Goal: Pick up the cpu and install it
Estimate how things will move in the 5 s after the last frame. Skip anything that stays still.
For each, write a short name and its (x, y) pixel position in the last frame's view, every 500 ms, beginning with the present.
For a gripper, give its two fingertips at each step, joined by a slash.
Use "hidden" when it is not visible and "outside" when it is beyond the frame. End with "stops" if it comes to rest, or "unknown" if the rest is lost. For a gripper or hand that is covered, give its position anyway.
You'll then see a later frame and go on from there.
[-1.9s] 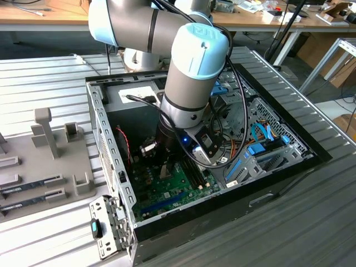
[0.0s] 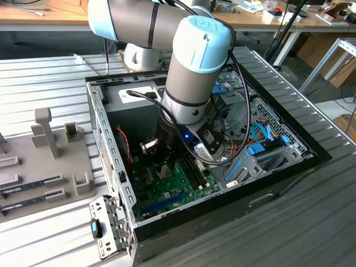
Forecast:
gripper: (170, 166)/(159, 169) (166, 167)/(164, 167) (173, 162)/(173, 162) (178, 159)/(178, 159) (181, 155)/(181, 155) (185, 151)/(185, 151) (185, 147)/(185, 147) (183, 143)/(183, 143) (181, 139)/(181, 139) (181, 137)/(181, 137) (179, 132)/(179, 132)

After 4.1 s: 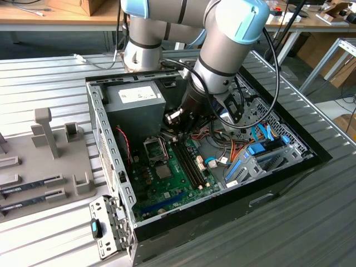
gripper: (181, 139)/(181, 139) (181, 136)/(181, 136) (178, 131)/(178, 131) (178, 131)/(177, 131) (177, 130)/(176, 130) (176, 127)/(175, 127) (174, 127)/(174, 127) (174, 130)/(174, 130) (173, 132)/(173, 132) stops

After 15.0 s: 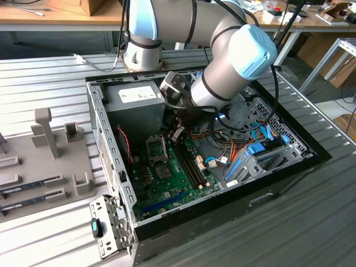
gripper: (165, 139)/(165, 139) (166, 139)/(166, 139) (166, 138)/(166, 138) (167, 134)/(167, 134) (168, 133)/(167, 133) (168, 134)/(168, 134) (171, 140)/(171, 140) (174, 144)/(174, 144) stops

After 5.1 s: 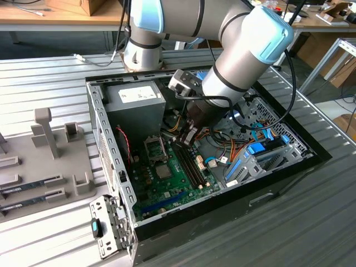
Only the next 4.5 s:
gripper: (176, 146)/(175, 146) (177, 147)/(177, 147) (177, 145)/(177, 145) (174, 137)/(174, 137) (172, 133)/(172, 133) (172, 135)/(171, 135) (171, 135)/(171, 135) (170, 136)/(169, 136) (168, 136)/(168, 136) (166, 136)/(166, 136)

